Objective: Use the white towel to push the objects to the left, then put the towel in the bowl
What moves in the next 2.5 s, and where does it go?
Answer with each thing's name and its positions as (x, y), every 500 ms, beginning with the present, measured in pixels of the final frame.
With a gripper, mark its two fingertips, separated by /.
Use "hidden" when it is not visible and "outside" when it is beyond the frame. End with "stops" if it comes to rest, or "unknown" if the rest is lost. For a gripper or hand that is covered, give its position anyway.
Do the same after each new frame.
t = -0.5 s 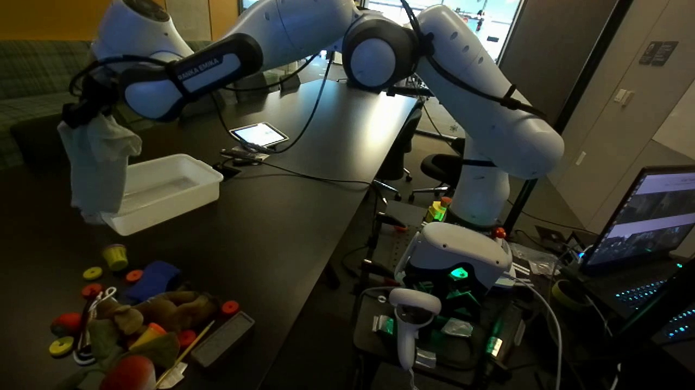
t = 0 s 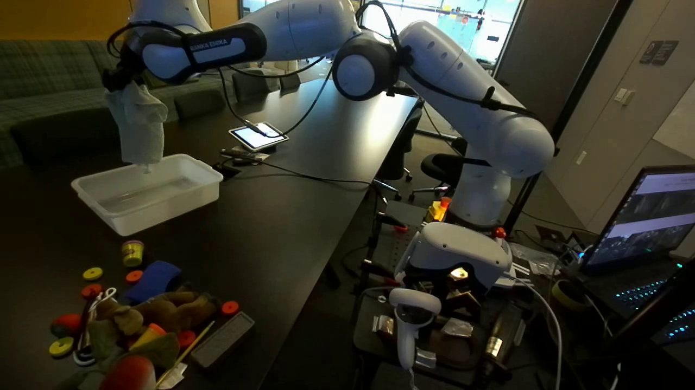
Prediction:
white towel: (138, 122) (139, 153) (141, 183) (141, 195) stops
small yellow tub: (132, 253) (130, 254) (127, 254) (118, 256) (126, 254) (120, 256)
gripper: (126, 92)/(121, 92) (144, 105)/(126, 111) (164, 98)/(145, 110) (192, 104)/(177, 116) (227, 116)/(213, 126) (261, 125)/(250, 134)

